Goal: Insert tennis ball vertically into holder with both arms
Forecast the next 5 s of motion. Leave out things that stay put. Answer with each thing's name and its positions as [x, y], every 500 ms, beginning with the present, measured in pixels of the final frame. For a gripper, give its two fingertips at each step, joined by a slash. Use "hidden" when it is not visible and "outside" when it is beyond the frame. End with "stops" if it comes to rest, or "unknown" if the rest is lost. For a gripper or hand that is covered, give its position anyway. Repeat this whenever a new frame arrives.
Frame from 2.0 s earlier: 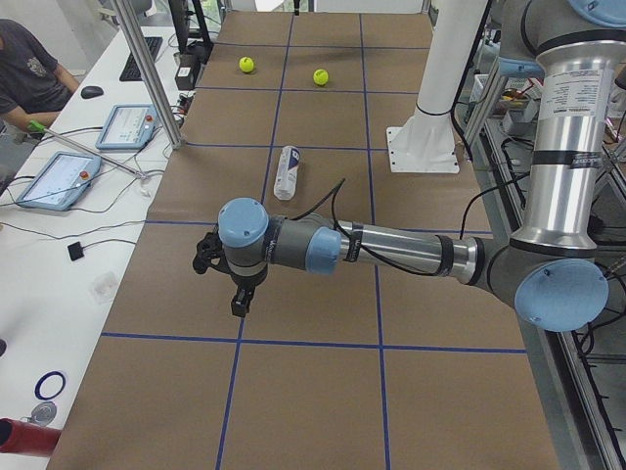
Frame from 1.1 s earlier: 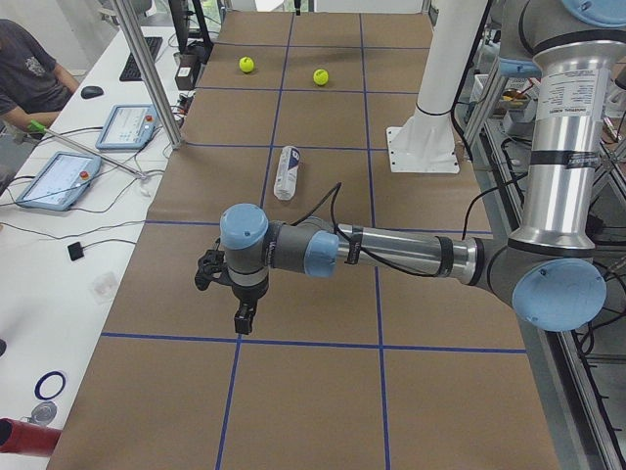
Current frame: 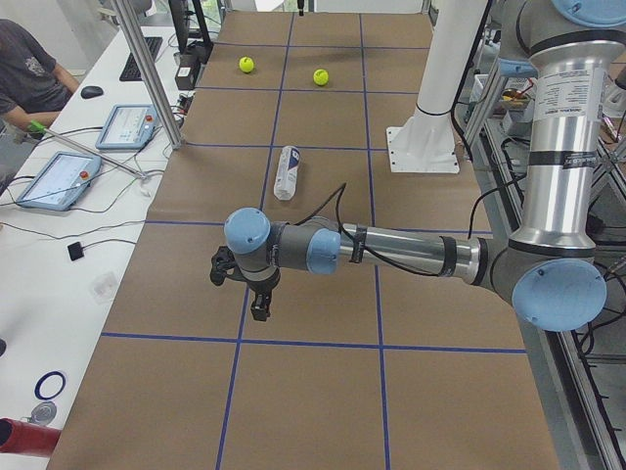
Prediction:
robot's left gripper: [266, 311]/[275, 279] [255, 254]/[272, 230] [249, 191]/[271, 175] [266, 154]/[286, 142] [277, 145]/[301, 140] [277, 143]/[300, 145] [278, 146]/[300, 149] [279, 147]/[301, 151] [280, 150]/[301, 154] [278, 153]/[299, 158] [278, 155]/[299, 159]

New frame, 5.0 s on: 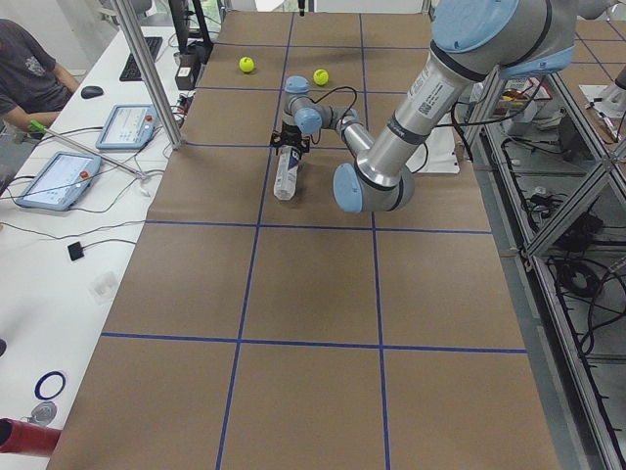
clear tennis ball can: [287, 172] [286, 172] [285, 172] [283, 166] [281, 157] [281, 131] [282, 110] [285, 104] [290, 104] [290, 107] [291, 111]
robot's left gripper: [278, 155]/[299, 159] [278, 156]/[299, 160] [277, 158]/[298, 161] [276, 155]/[294, 159] [274, 138]/[291, 142] [268, 106]/[285, 107] [263, 79]/[280, 75] [270, 76]/[286, 69] [273, 84]/[289, 75] [274, 86]/[289, 77] [275, 91]/[290, 82]
robot's right gripper: [304, 20]/[305, 13] [304, 20]/[305, 13] [304, 20]/[305, 13] [304, 20]/[305, 13] [304, 20]/[304, 13] [302, 20]/[302, 14] [302, 27]/[302, 22] [304, 45]/[306, 38] [313, 64]/[314, 56] [320, 75]/[320, 65] [323, 81]/[322, 70]

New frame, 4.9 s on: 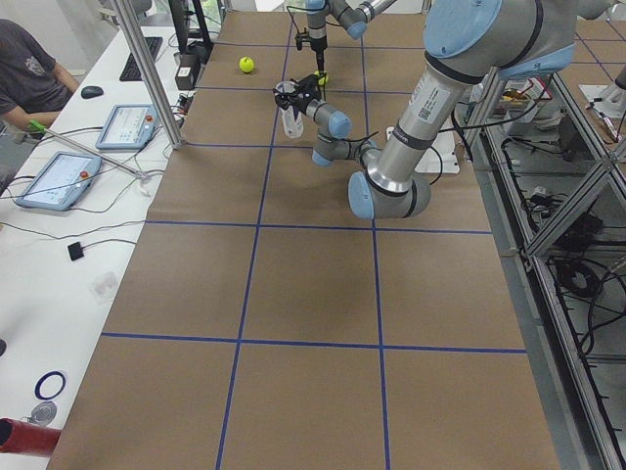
clear tennis ball can: [291, 110] [291, 113] [292, 116] [293, 119] [296, 121] [299, 124] stops
yellow tennis ball: [321, 77] [321, 77] [321, 77] [320, 77] [312, 74] [303, 72] [297, 71] [292, 71] [293, 78] [294, 85] [295, 99]
robot's left gripper: [275, 90]/[290, 81] [275, 91]/[290, 82] [275, 96]/[290, 87] [277, 99]/[292, 91] [280, 100]/[295, 92] [283, 105]/[298, 96] stops
robot's right gripper: [323, 79]/[322, 68] [322, 84]/[320, 74] [322, 85]/[320, 76] [322, 84]/[321, 77] [315, 81]/[316, 76] [300, 77]/[304, 73] [294, 74]/[300, 70] [287, 74]/[294, 72] [286, 78]/[294, 75] [290, 89]/[297, 86] [290, 94]/[298, 90]

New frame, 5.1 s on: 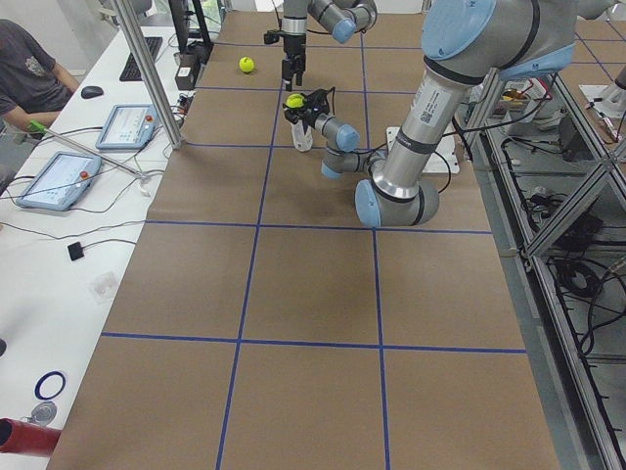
yellow tennis ball: [295, 103] [300, 123] [305, 144] stops
yellow tennis ball: [246, 65] [246, 65] [246, 65] [246, 65] [246, 65] [246, 65] [246, 65] [246, 65] [260, 68] [277, 71] [288, 76]
robot's right gripper: [289, 94]/[298, 89] [286, 90]/[296, 85] [259, 66]/[269, 59] [246, 60]/[255, 51] [246, 64]/[254, 53] [246, 68]/[254, 58] [245, 72]/[253, 62] [246, 71]/[251, 64] [250, 66]/[257, 60] [276, 73]/[286, 69] [285, 81]/[296, 77]

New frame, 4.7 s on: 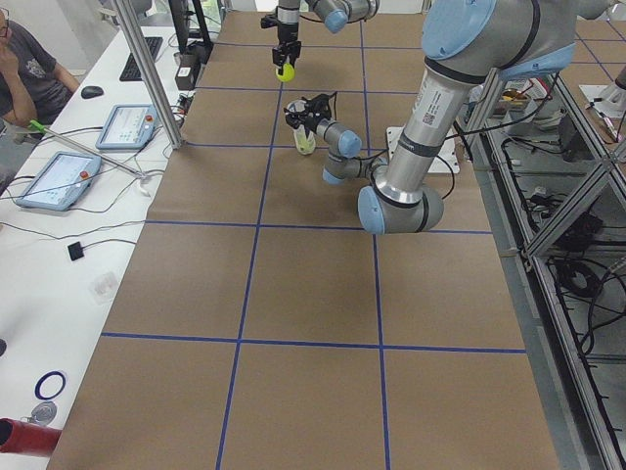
yellow tennis ball: [285, 72] [290, 78] [295, 83] [297, 88] [299, 92] [301, 97] [303, 103] [304, 115] [305, 126] [305, 133] [305, 133]
robot's left gripper: [285, 109]/[302, 100] [286, 109]/[302, 99] [287, 109]/[304, 99] [289, 109]/[306, 99] [290, 107]/[307, 98] [290, 107]/[307, 97] [290, 107]/[307, 98] [291, 105]/[308, 95] [294, 99]/[313, 88] [283, 128]/[302, 117] [260, 164]/[276, 151]
robot's right gripper: [282, 78]/[292, 73] [287, 83]/[297, 79] [290, 88]/[301, 85] [292, 92]/[303, 88] [294, 93]/[305, 89] [297, 96]/[307, 92] [296, 97]/[311, 92] [296, 97]/[311, 92] [294, 94]/[309, 89] [280, 72]/[294, 68] [272, 53]/[284, 47]

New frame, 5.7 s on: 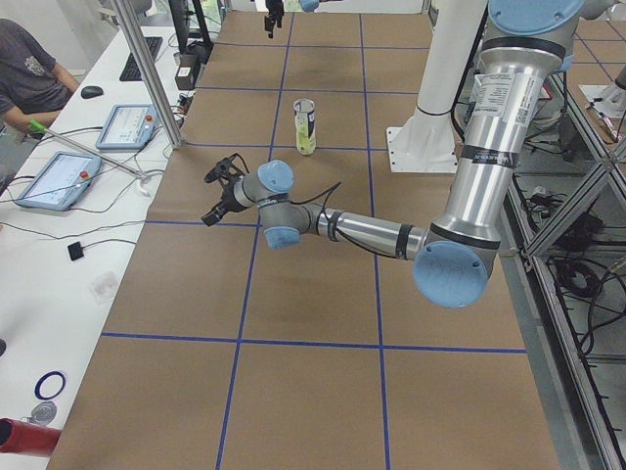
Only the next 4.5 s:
robot's left gripper: [203, 222]/[221, 203] [204, 252]/[214, 225] [207, 284]/[218, 254] [234, 312]/[235, 279] [239, 310]/[238, 277] [239, 320]/[245, 286] [249, 334]/[251, 299] [264, 341]/[263, 305] [269, 340]/[268, 304] [271, 341]/[270, 305]
robot's right gripper: [273, 41]/[281, 31] [277, 30]/[283, 21] [287, 23]/[291, 14] [296, 16]/[297, 9] [297, 15]/[298, 7] [298, 18]/[298, 10] [300, 20]/[300, 11] stops

